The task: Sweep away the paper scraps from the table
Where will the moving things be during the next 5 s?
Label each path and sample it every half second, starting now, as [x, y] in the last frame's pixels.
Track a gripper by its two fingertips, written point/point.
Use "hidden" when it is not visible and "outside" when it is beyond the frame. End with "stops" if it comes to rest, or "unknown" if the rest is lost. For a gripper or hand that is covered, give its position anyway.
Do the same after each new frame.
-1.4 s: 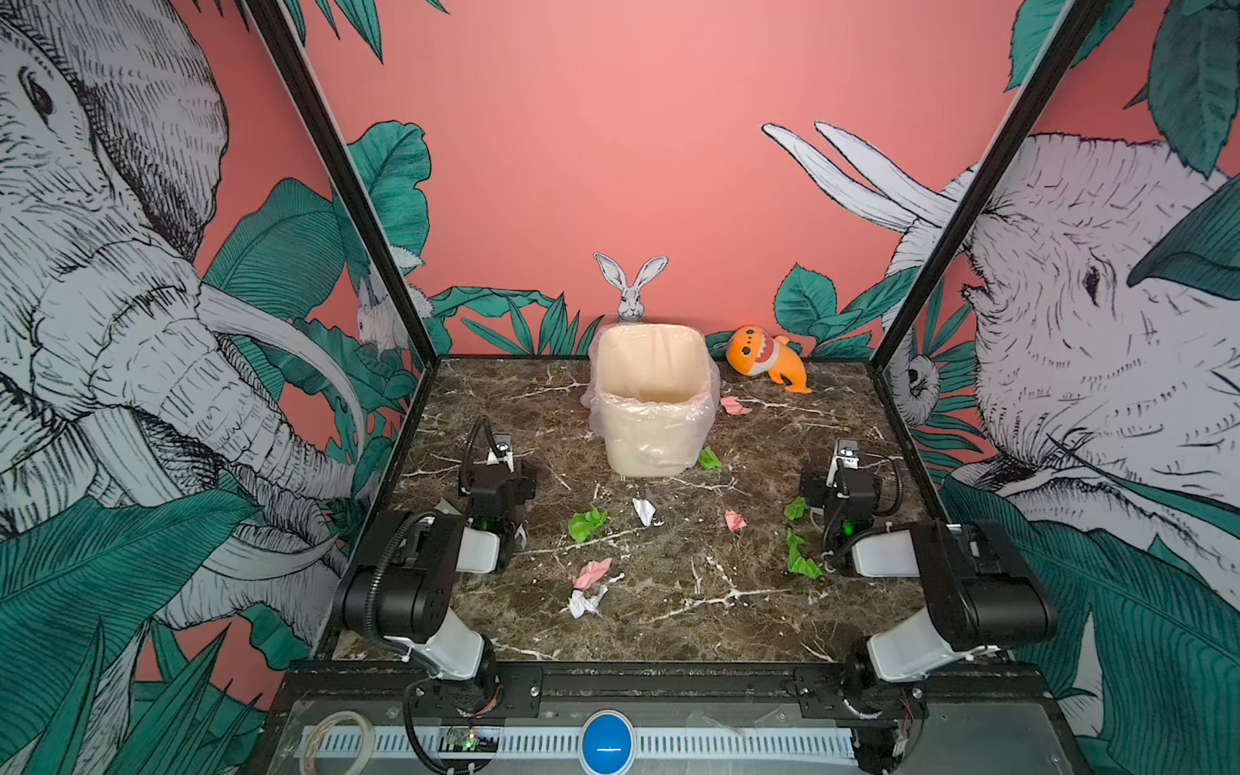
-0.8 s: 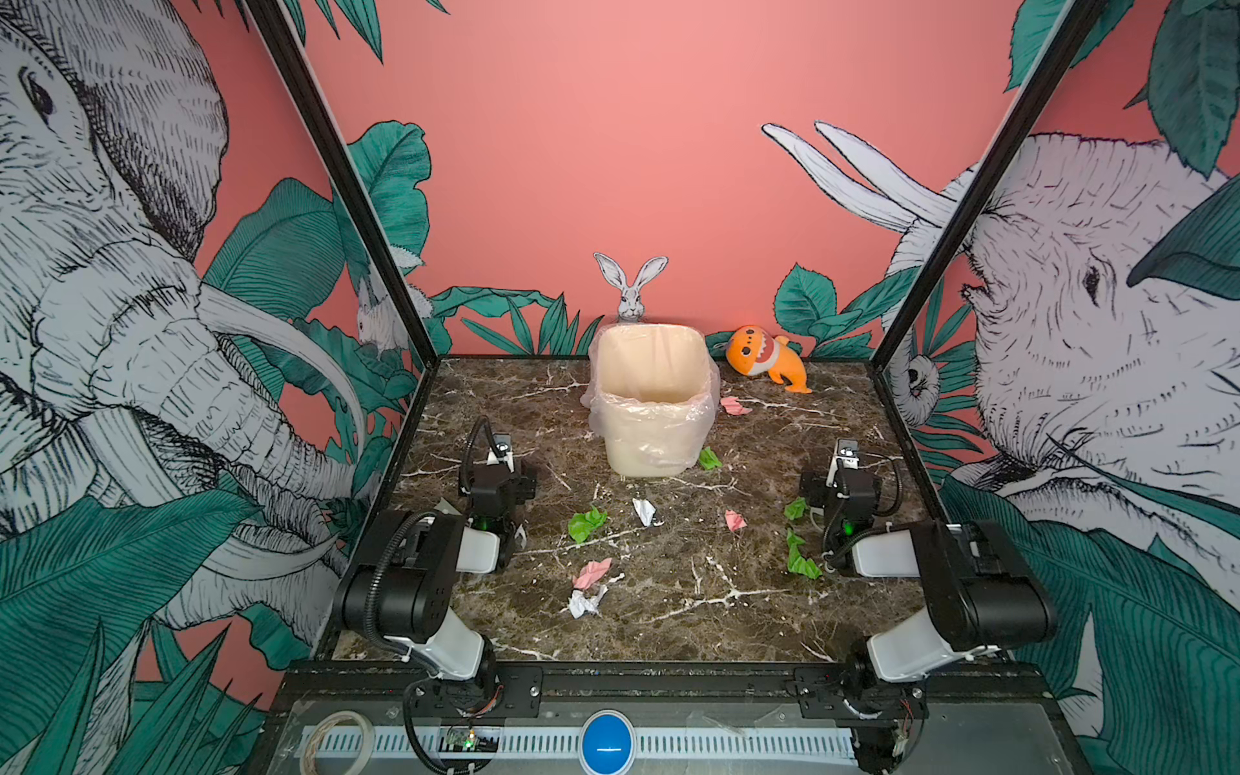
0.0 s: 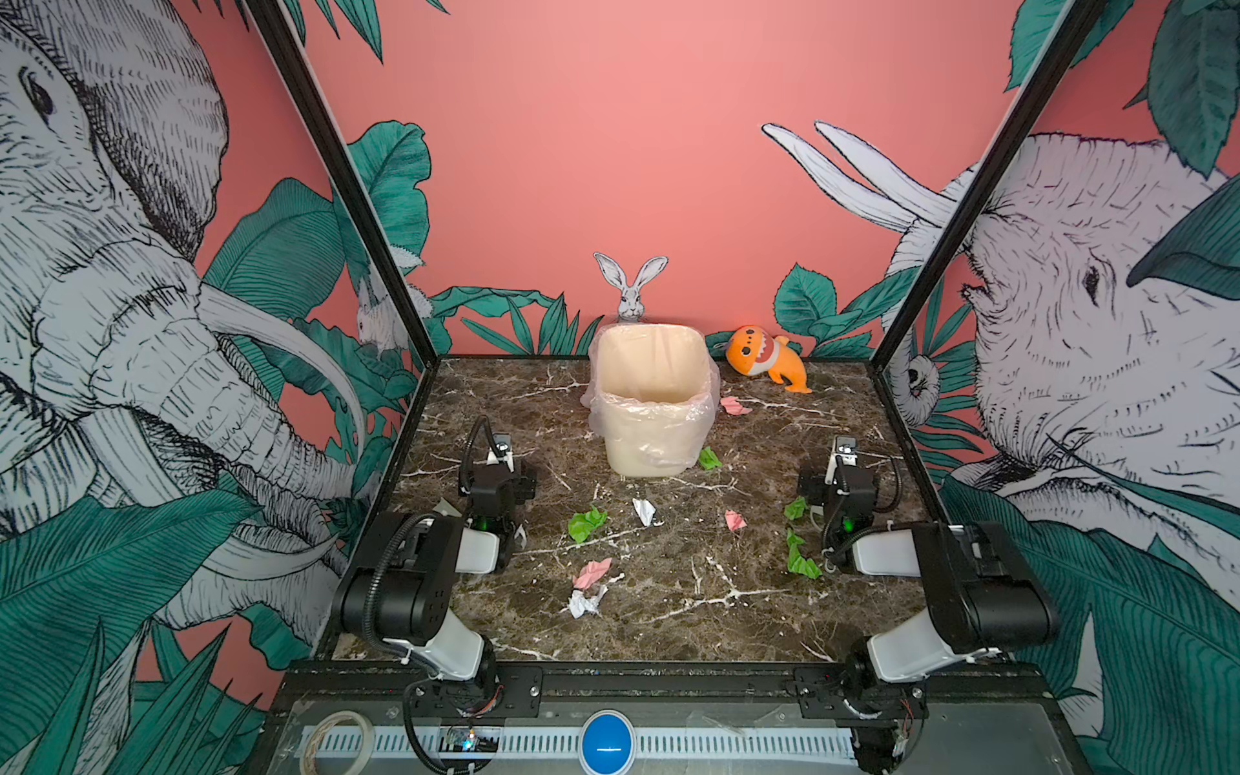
beige bin with plastic liner: [653, 397] [652, 397] [651, 397] [625, 396] [607, 395] [606, 395] [606, 395] [606, 395] [592, 395] [555, 403] [545, 408]
robot's left gripper: [474, 462]/[520, 462] [453, 428]/[504, 422] [454, 457]/[507, 451] [455, 448]/[509, 442] [486, 376]/[538, 376] [530, 367]/[565, 366] [541, 374]/[563, 373] [547, 372]/[553, 371] [539, 376]/[539, 376] [496, 389]/[496, 389] [479, 411]/[479, 411]
robot's right gripper: [811, 461]/[858, 468] [791, 409]/[838, 416] [715, 395]/[750, 405] [682, 394]/[714, 405] [670, 394]/[705, 402] [725, 424]/[766, 433] [744, 451]/[786, 461] stops

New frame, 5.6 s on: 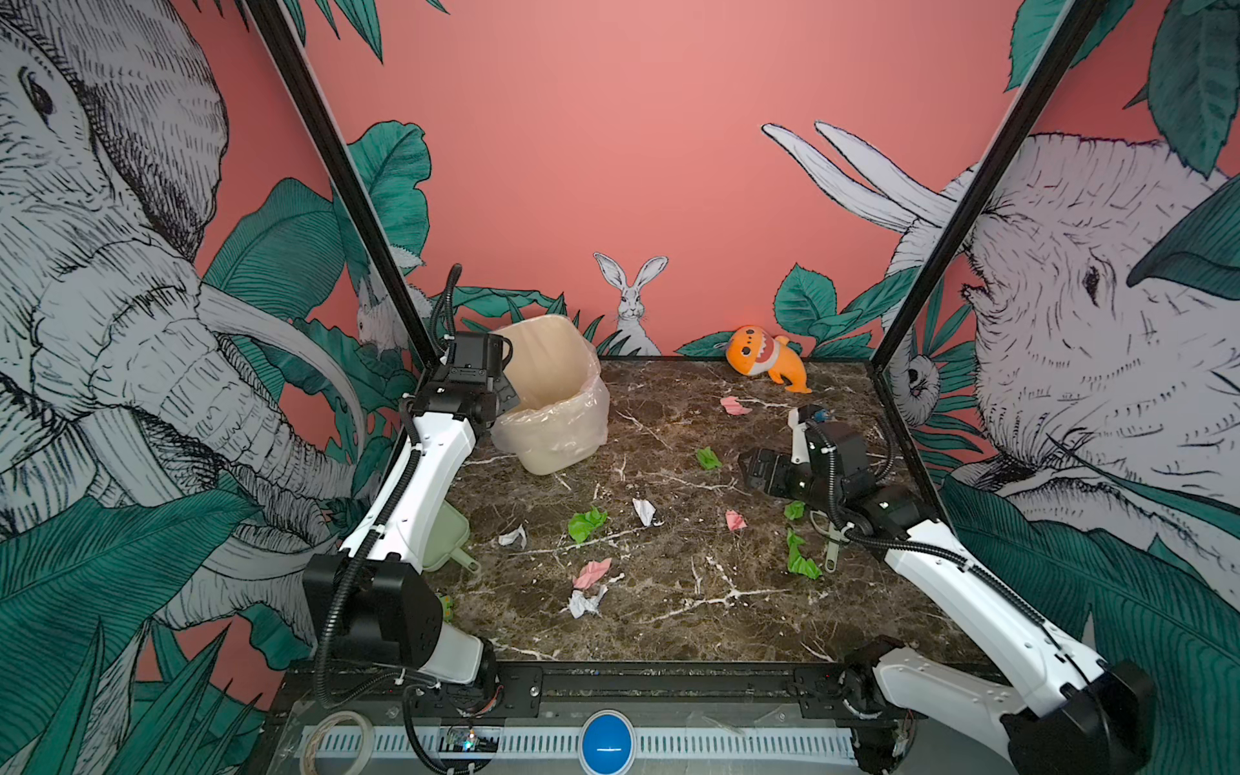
pale green hand brush: [837, 525] [837, 525] [837, 525] [837, 525] [837, 525] [837, 525] [837, 525] [837, 525] [837, 525] [838, 522] [837, 499]
robot's left gripper: [487, 399]/[487, 399] [481, 393]/[499, 382] [450, 382]/[498, 361] [488, 406]/[546, 404] [554, 468]/[604, 482] [593, 485]/[638, 502] [598, 489]/[643, 507] [599, 492]/[644, 509] [598, 496]/[643, 513] [601, 501]/[645, 518] [633, 488]/[676, 502]
robot's right gripper: [741, 457]/[783, 468] [740, 455]/[782, 466] [745, 455]/[790, 464] [770, 473]/[820, 479] [811, 505]/[862, 524] [822, 531]/[868, 555] [821, 544]/[851, 562] [828, 547]/[843, 556] [829, 544]/[839, 549] [832, 544]/[838, 547] [836, 521]/[842, 523]

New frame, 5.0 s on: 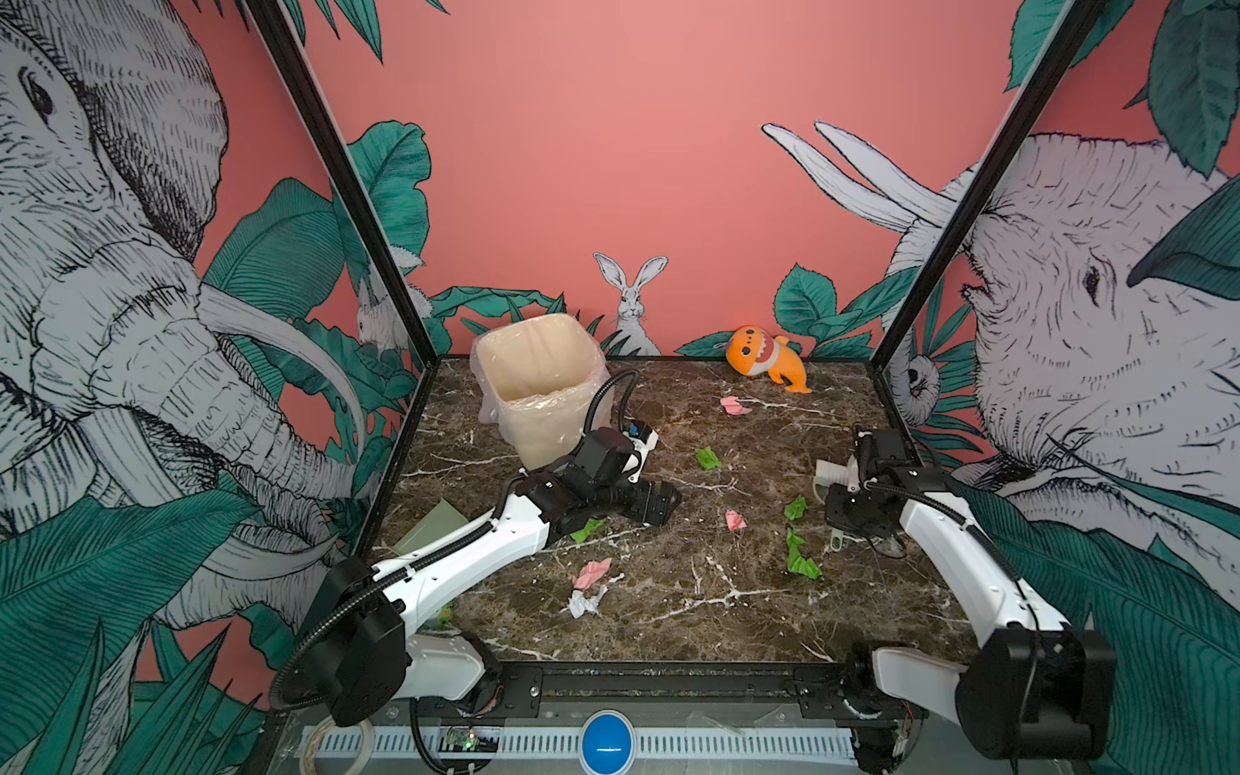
pale green hand brush: [837, 496] [773, 464] [726, 453] [713, 453] [711, 449] [680, 413] [676, 380] [680, 370] stops
robot's left gripper: [637, 486]/[679, 500] [693, 469]/[721, 466] [706, 455]/[722, 452] [707, 452]/[716, 450] [706, 444]/[707, 444] [670, 413]/[671, 412] [668, 385]/[669, 385] [672, 375]/[673, 375] stops
robot's right gripper: [835, 519]/[841, 521] [780, 488]/[786, 488] [732, 479]/[738, 479] [720, 483]/[726, 483] [712, 483]/[735, 479] [733, 466]/[773, 469] [722, 433]/[734, 438] [721, 418]/[723, 423] stops

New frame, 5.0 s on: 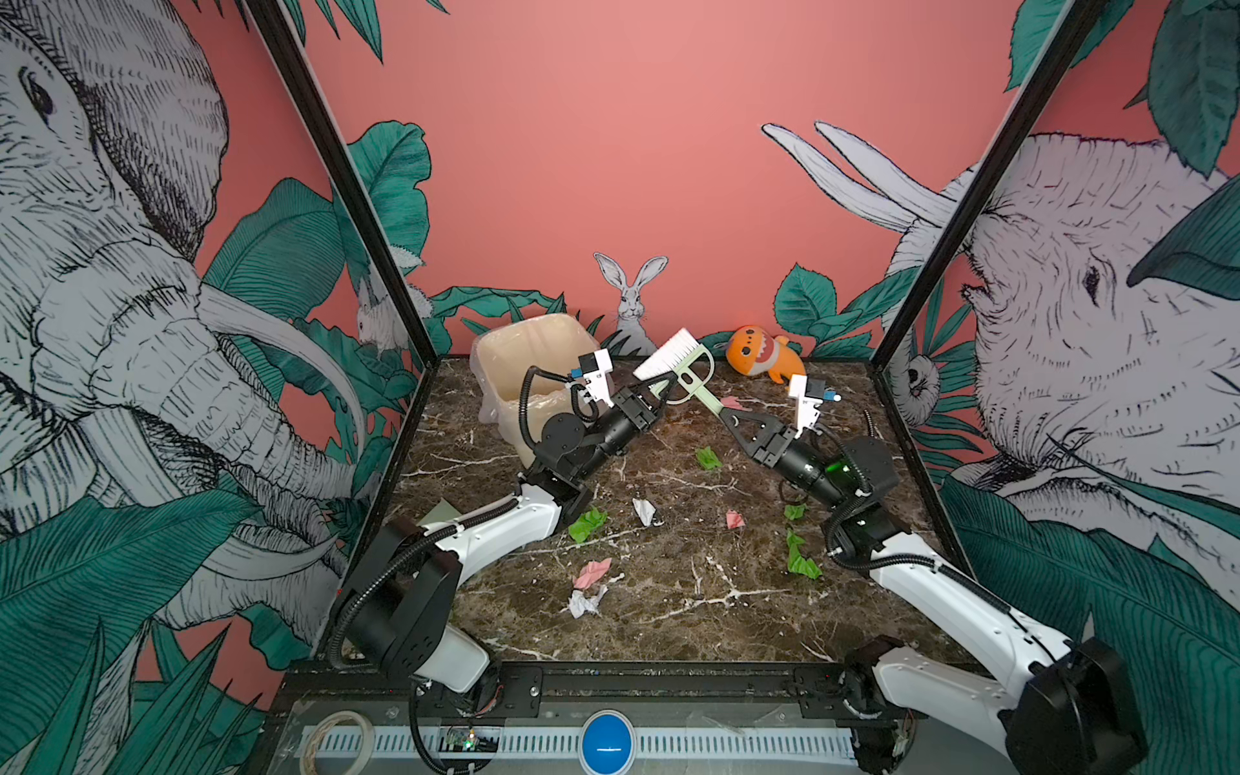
pale green hand brush: [684, 368] [684, 368] [702, 373] [724, 379] [749, 406] [765, 424] [777, 432] [775, 424] stops
robot's left gripper: [675, 376]/[675, 375] [675, 376]/[675, 375] [675, 381]/[678, 375] [661, 397]/[675, 386] [537, 494]/[577, 479] [449, 573]/[499, 537] [451, 581]/[490, 544] [451, 589]/[482, 556] [463, 577]/[485, 553] stops
robot's right gripper: [721, 413]/[721, 415] [722, 413]/[722, 414] [723, 413]/[723, 413] [754, 413]/[754, 413] [783, 439]/[783, 439] [797, 451]/[797, 452] [808, 454]/[808, 454] [809, 445]/[809, 446] stops

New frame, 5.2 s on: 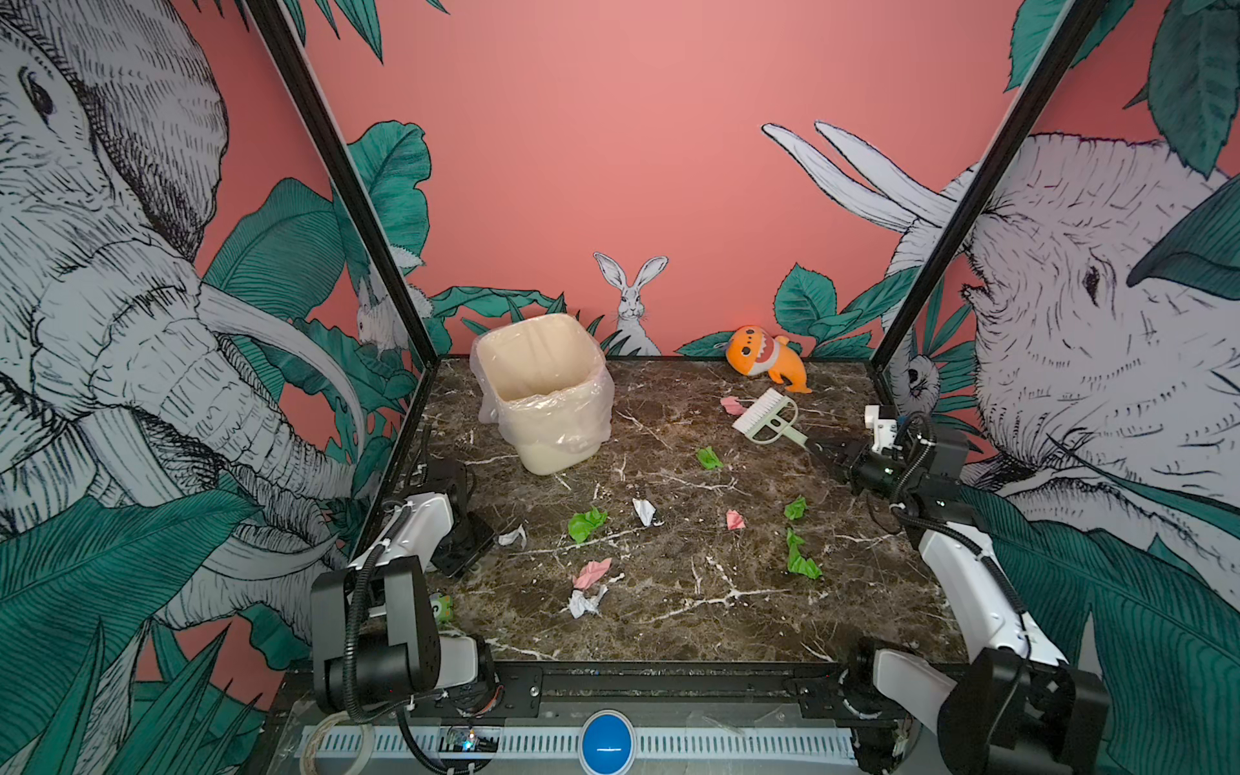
pale green hand brush: [775, 420] [775, 418] [775, 415] [775, 415] [775, 415] [775, 415] [765, 428] [755, 451] [749, 475] [765, 497] [801, 511]
pale green dustpan: hidden hidden hidden hidden hidden hidden hidden hidden [518, 512] [602, 539] [657, 553]
robot's left gripper: [467, 572]/[481, 557] [468, 573]/[480, 560] [470, 575]/[479, 564] [469, 576]/[480, 563] [469, 572]/[479, 562] [470, 569]/[477, 562] [472, 562]/[478, 556] [483, 558]/[491, 553] [510, 570]/[519, 568] [558, 593]/[567, 597] [618, 585]/[625, 591]
robot's right gripper: [808, 443]/[808, 443] [809, 439]/[809, 440] [809, 438]/[809, 439] [809, 438]/[809, 438] [809, 437]/[809, 437] [808, 437]/[809, 437] [802, 439]/[802, 439] [784, 463]/[785, 463] [779, 480]/[780, 481] [783, 497]/[784, 497] [810, 507]/[811, 506]

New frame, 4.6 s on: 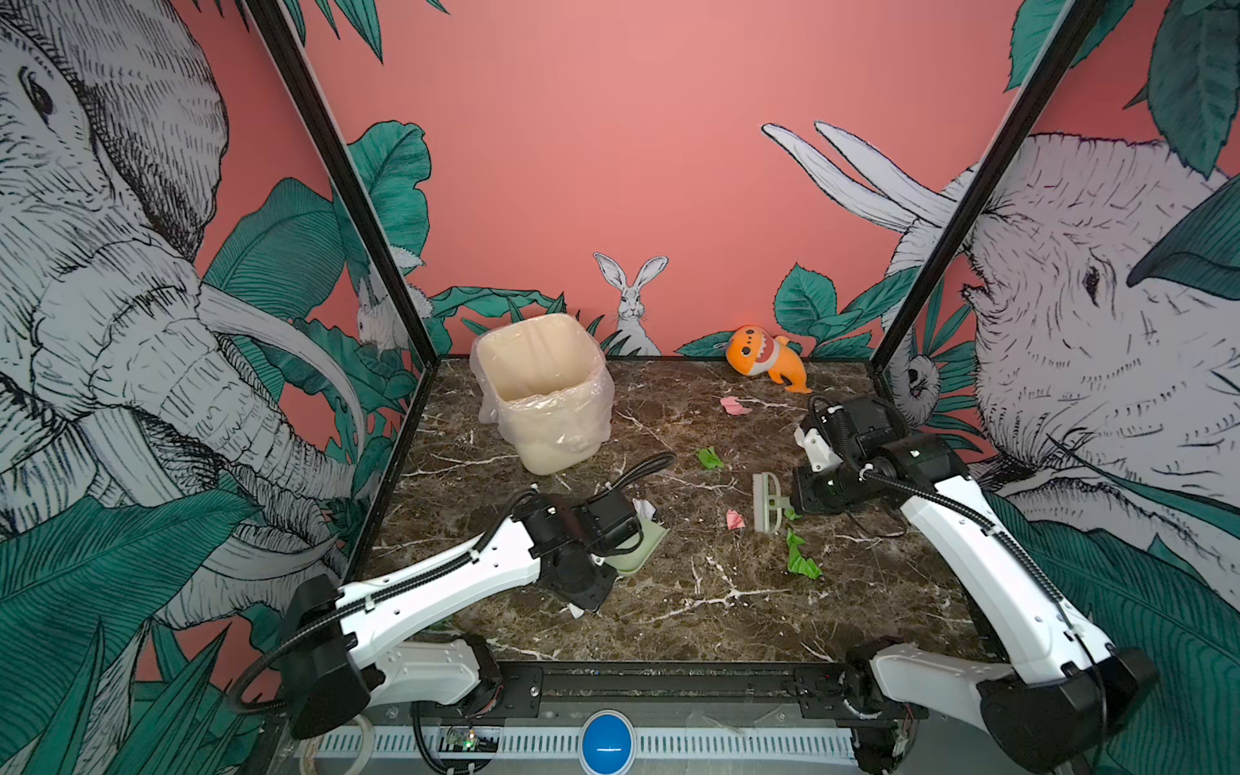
pale green hand brush: [773, 504] [812, 513] [835, 536] [823, 547] [799, 553] [791, 556] [789, 558] [785, 558] [786, 553] [780, 552] [771, 555]
pale green dustpan: [628, 544] [668, 556] [682, 561] [685, 574] [687, 588] [691, 602] [696, 606] [702, 605] [708, 603] stops
large green paper scrap: [800, 558] [800, 558] [800, 558] [799, 558] [777, 563] [760, 565] stops
robot's left gripper: [579, 591]/[588, 595] [623, 585]/[629, 591] [632, 590]/[637, 596] [631, 601]/[636, 608] [631, 612]/[636, 620] [632, 622]/[636, 630] [640, 620]/[644, 628] [644, 615]/[647, 623] [653, 611]/[656, 619] [660, 606]/[663, 614] [657, 599]/[660, 607]
robot's right gripper: [791, 500]/[792, 500] [819, 509]/[820, 509] [847, 540]/[848, 540] [830, 550]/[831, 550] [807, 554]/[808, 554] [797, 552]/[798, 552] [797, 552]/[798, 552] [795, 550]/[796, 550] [799, 544]/[800, 544] [791, 541]/[791, 541] [788, 540]/[789, 540]

